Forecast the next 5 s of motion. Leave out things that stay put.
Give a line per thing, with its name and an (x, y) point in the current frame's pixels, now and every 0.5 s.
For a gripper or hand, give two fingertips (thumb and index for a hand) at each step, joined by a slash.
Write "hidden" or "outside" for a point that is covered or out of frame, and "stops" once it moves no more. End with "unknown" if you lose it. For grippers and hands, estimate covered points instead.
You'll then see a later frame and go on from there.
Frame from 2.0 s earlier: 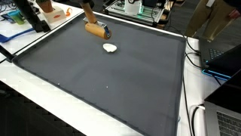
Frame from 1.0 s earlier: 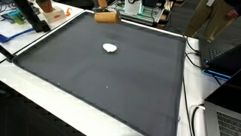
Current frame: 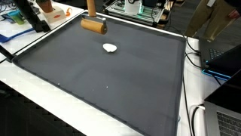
wooden hand roller: (93, 19) (94, 20) (96, 20) (97, 21) (103, 17) (116, 13) (118, 13) (115, 13) (114, 10) (115, 7) (119, 10)
human hand: (229, 15)/(231, 18) (229, 15)/(231, 18) (229, 15)/(231, 18) (229, 15)/(232, 18) (232, 17)/(234, 20) (233, 17)/(236, 20) (231, 16)/(233, 19) (229, 13)/(231, 16) (229, 14)/(231, 17) (230, 14)/(232, 17) outside

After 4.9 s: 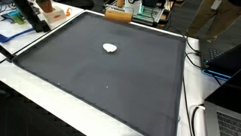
wooden hand roller: (119, 9) (119, 17) (120, 20) (118, 23) (117, 26) (111, 36) (110, 37) (111, 39) (110, 39) (109, 38) (108, 38)
human hand: outside (227, 11)/(229, 14) outside outside (235, 12)/(238, 15) (232, 13)/(234, 16) (232, 13)/(234, 16) (232, 13)/(234, 16) (233, 14)/(235, 17) stops
gripper: outside outside outside (113, 2)/(123, 1) (112, 9)/(121, 8) (105, 19)/(114, 18) (106, 22)/(114, 21) (106, 23)/(115, 22) (105, 25)/(114, 24) (104, 23)/(113, 23) (103, 24)/(112, 24)

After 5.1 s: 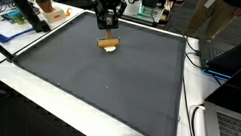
wooden hand roller: (108, 38) (107, 37) (106, 36) (102, 30) (112, 22) (111, 26) (111, 33) (112, 37) (113, 39) (112, 40) (111, 42)
gripper: (103, 24)/(112, 24) (102, 24)/(111, 25) (100, 23)/(109, 24) (95, 13)/(104, 14) (105, 2)/(115, 2) (104, 9)/(114, 9) (105, 19)/(114, 19) (107, 24)/(116, 23) (108, 25)/(117, 24) (108, 27)/(117, 26) (107, 29)/(117, 28)

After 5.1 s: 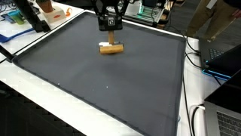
wooden hand roller: (111, 43) (109, 5) (113, 1) (108, 2) (105, 2) (99, 2) hidden (99, 1) (99, 1) (97, 2) (94, 3)
human hand: (235, 14)/(237, 17) (234, 14)/(236, 17) (233, 15)/(235, 18) (233, 16)/(235, 19) (234, 16)/(236, 19) (231, 14)/(233, 18) stops
gripper: (105, 25)/(115, 25) outside outside outside outside outside outside outside outside outside outside

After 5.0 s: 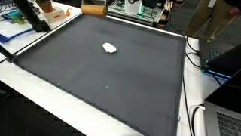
wooden hand roller: (94, 3) (98, 5) (99, 8) (102, 7) (105, 6) (104, 11) (105, 14) (105, 17) (104, 18) (103, 19) (103, 20)

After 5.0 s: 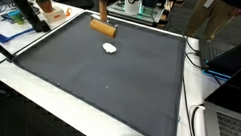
wooden hand roller: (103, 20) (99, 20) (96, 20) (100, 21) (99, 22) (97, 28) (98, 32) (99, 34) (101, 35) (104, 39) (104, 41)
gripper: outside outside outside outside outside (85, 2)/(97, 6) (84, 10)/(96, 14) (87, 12)/(98, 16) (89, 14)/(100, 18) (92, 22)/(103, 27) (93, 26)/(103, 31)

